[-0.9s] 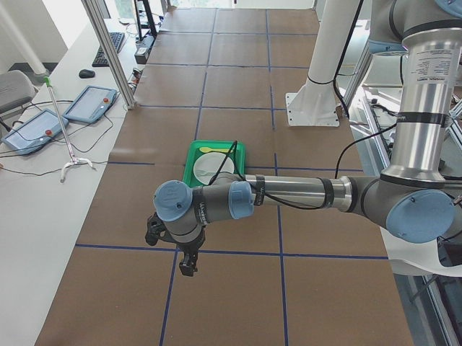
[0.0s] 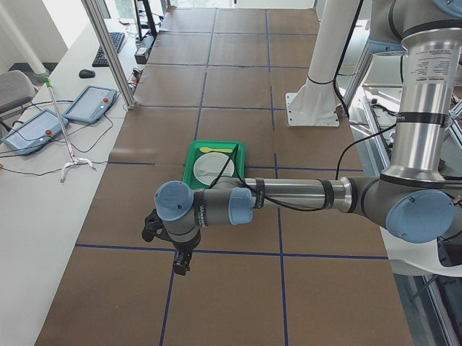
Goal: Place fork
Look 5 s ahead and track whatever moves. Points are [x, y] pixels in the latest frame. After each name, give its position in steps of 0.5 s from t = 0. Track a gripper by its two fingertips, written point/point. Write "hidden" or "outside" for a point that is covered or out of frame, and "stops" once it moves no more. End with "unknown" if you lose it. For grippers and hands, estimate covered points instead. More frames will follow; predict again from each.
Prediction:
pale plastic fork: [214, 174] hidden hidden [214, 174] [214, 174] [214, 174] [213, 173] [213, 169] [211, 176] [209, 184] [207, 190]
black robot gripper: [179, 274]/[184, 270] [182, 233]/[186, 229] [191, 207]/[194, 203] [200, 187]/[202, 182] [207, 181]/[208, 177] [210, 180]/[210, 176] [211, 177]/[211, 173] [211, 172]/[211, 169] [210, 178]/[210, 176] [209, 187]/[209, 184] [208, 194]/[208, 190]

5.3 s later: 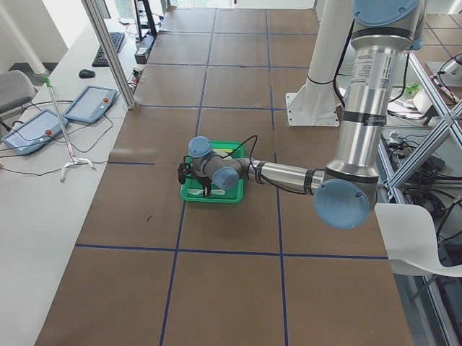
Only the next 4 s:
black robot gripper: [206, 196]/[206, 192] [202, 199]/[203, 195] [198, 202]/[200, 198] [192, 212]/[195, 207] [184, 231]/[187, 226] [177, 250]/[180, 245] [174, 250]/[177, 245] [173, 248]/[177, 243] [173, 245]/[176, 240]

